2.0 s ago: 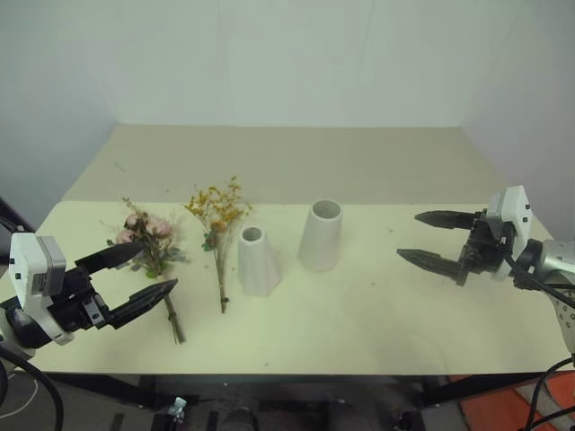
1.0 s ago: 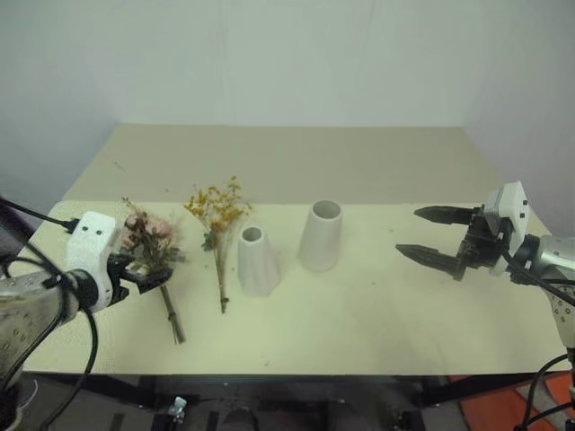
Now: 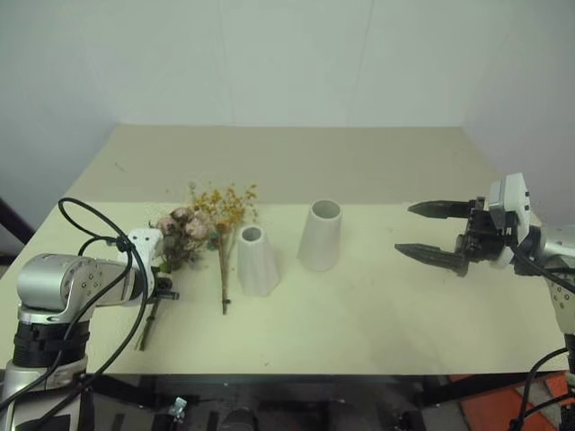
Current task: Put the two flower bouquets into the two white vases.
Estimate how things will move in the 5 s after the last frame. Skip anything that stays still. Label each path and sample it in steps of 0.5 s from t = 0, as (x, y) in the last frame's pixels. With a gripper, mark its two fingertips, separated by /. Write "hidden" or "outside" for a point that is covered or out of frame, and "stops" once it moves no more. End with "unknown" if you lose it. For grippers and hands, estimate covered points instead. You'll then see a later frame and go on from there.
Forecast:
pink rose bouquet: (175, 255) (204, 192) (246, 116) (287, 40) (327, 59) (355, 76) (355, 101) (344, 127) (333, 154) stops
left gripper: (163, 282)/(171, 285) (197, 222)/(205, 225) (245, 152)/(253, 155) (293, 82)/(300, 84) (326, 105)/(334, 109) (349, 131)/(357, 135) (345, 148)/(357, 159) (332, 160)/(351, 180) (319, 171)/(346, 202) (247, 157)/(271, 192) (184, 228)/(199, 228)
right gripper: (407, 209)/(394, 246) (407, 203)/(395, 238) (406, 200)/(394, 233) (404, 197)/(393, 227) (408, 197)/(394, 227) (411, 199)/(395, 229) (411, 199)/(395, 230) (410, 199)/(394, 229) (409, 199)/(393, 229) (403, 202)/(392, 235) (391, 206)/(389, 247)

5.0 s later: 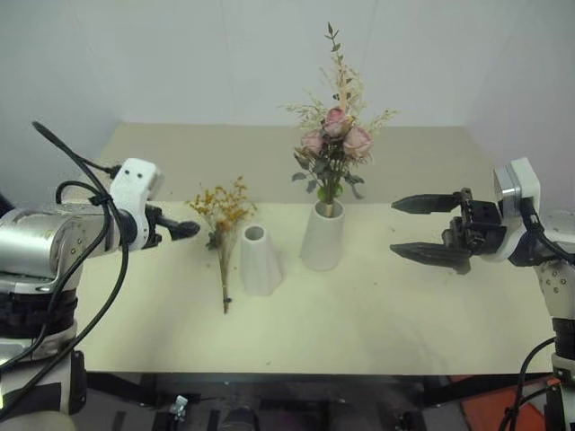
yellow flower bouquet: (221, 233) (221, 233) (221, 233) (225, 233) (241, 232) (197, 172) (215, 79) (232, 60) (238, 79) (239, 96) (241, 107)
left gripper: (184, 228)/(199, 228) (212, 239)/(228, 245) (218, 255)/(236, 262) (221, 255)/(241, 260) (225, 255)/(231, 258) (187, 203)/(193, 206) (215, 132)/(223, 136) (243, 116)/(249, 120) (252, 140)/(258, 145) (255, 157)/(260, 162) (256, 164)/(261, 168)
right gripper: (391, 206)/(389, 247) (381, 207)/(382, 251) (378, 209)/(379, 254) (377, 209)/(378, 253) (377, 208)/(377, 253) (377, 208)/(377, 253) (375, 218)/(375, 261) stops

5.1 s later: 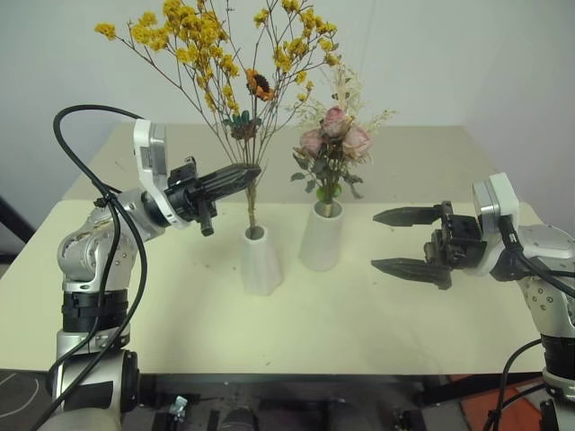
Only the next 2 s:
yellow flower bouquet: (242, 109) (248, 124) (250, 140) (252, 164) (255, 194)
left gripper: (256, 165)/(261, 170) (261, 175)/(267, 180) (262, 187)/(267, 192) (257, 203)/(265, 212) (236, 216)/(253, 245)

